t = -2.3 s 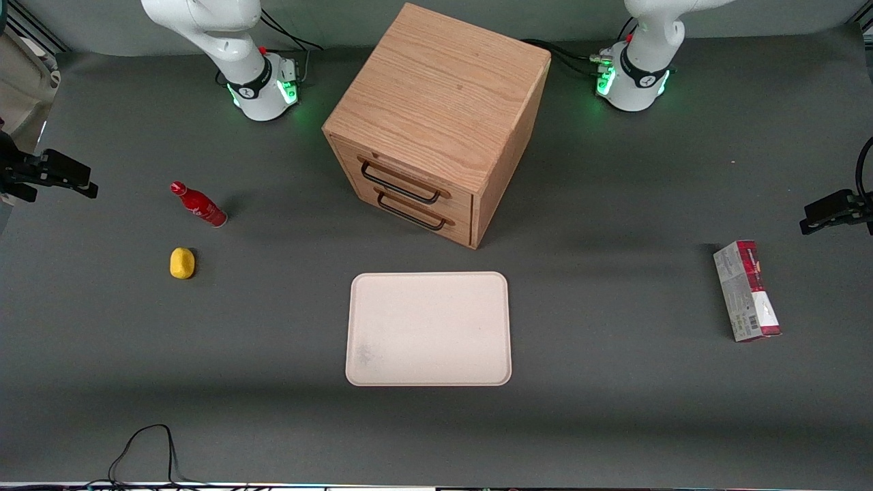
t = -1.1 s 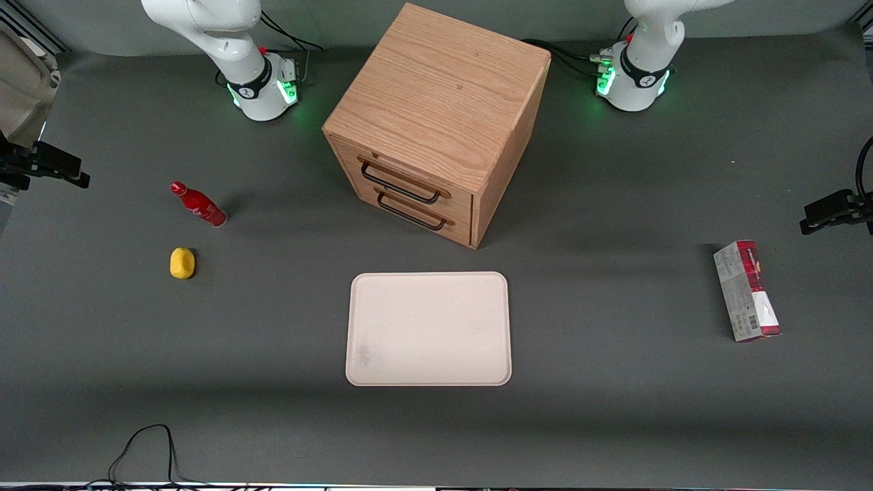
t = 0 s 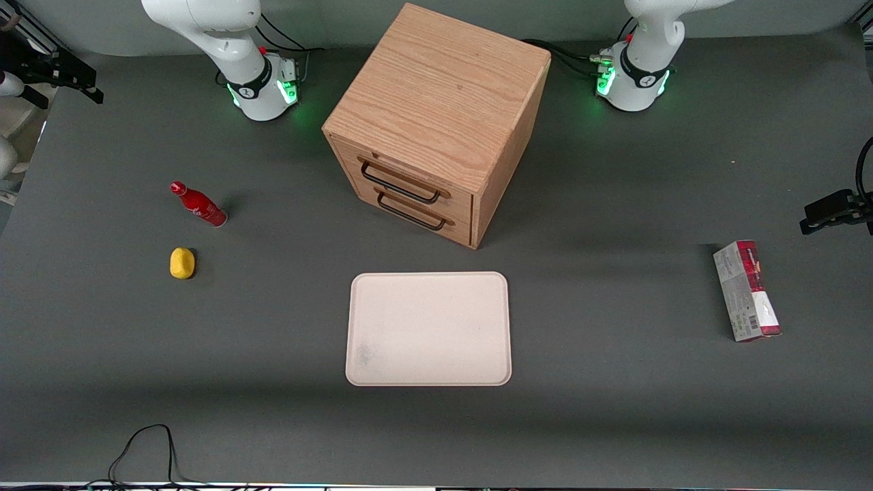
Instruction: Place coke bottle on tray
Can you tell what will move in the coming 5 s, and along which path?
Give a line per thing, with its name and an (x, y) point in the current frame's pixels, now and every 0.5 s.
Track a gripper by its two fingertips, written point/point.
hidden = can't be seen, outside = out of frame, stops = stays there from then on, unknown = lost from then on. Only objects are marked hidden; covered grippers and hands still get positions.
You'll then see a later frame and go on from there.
red coke bottle: (201, 205) (201, 205) (201, 205) (201, 205) (201, 205) (201, 205) (201, 205) (201, 205) (189, 203) (164, 198) (123, 183)
gripper: (50, 106)/(101, 101) (60, 118)/(108, 113) (99, 156)/(142, 151) (127, 179)/(167, 174) (145, 189)/(182, 185) (158, 192)/(194, 188) (163, 194)/(198, 190) (177, 195)/(193, 193) (179, 195)/(191, 194) (142, 188)/(156, 186) (75, 149)/(92, 146)

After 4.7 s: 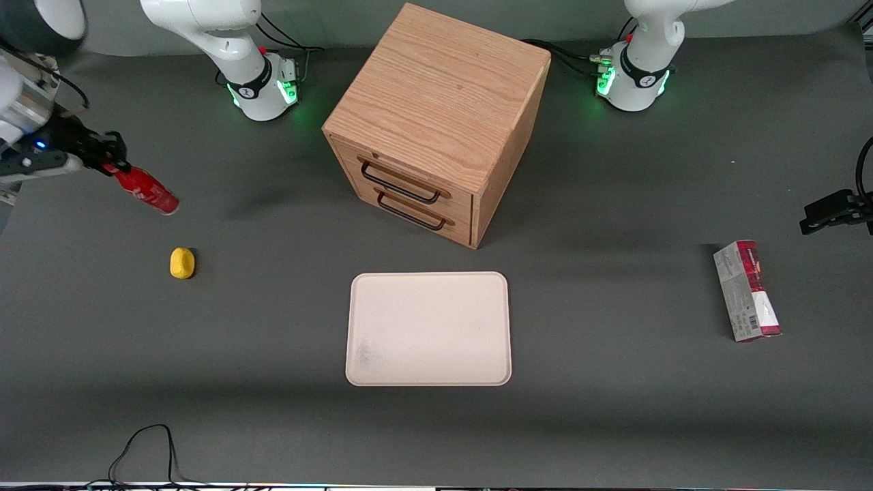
red coke bottle: (145, 188) (110, 179) (133, 226) (218, 284) (287, 307) (331, 315) (357, 325) (365, 336) stops
gripper: (114, 173)/(129, 170) (67, 151)/(84, 148) (82, 201)/(101, 195) (192, 286)/(210, 280) (274, 288)/(292, 283) (316, 294)/(333, 290) (337, 318)/(352, 315) (350, 327)/(364, 324) (348, 336)/(361, 333) (348, 337)/(365, 333) (329, 336)/(372, 326)

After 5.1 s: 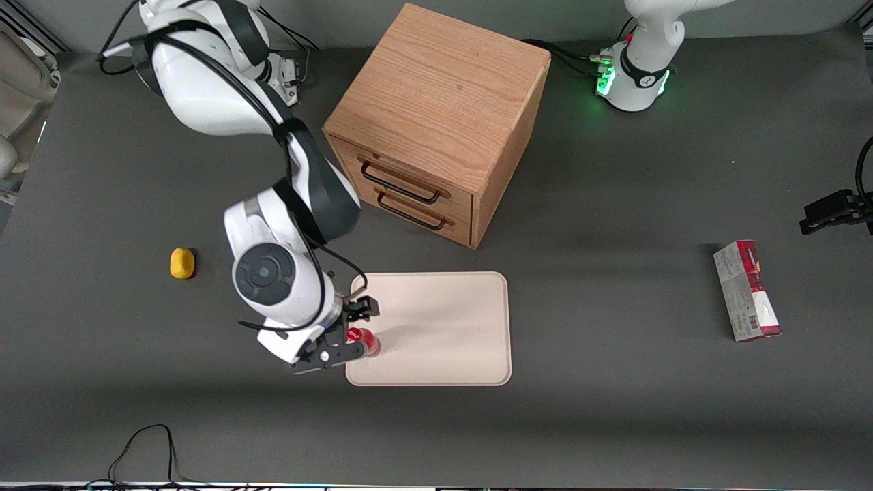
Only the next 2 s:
gripper: (321, 327)/(366, 317) (270, 272)/(323, 261) (167, 217)/(227, 213) (72, 196)/(131, 194) (57, 194)/(114, 193)

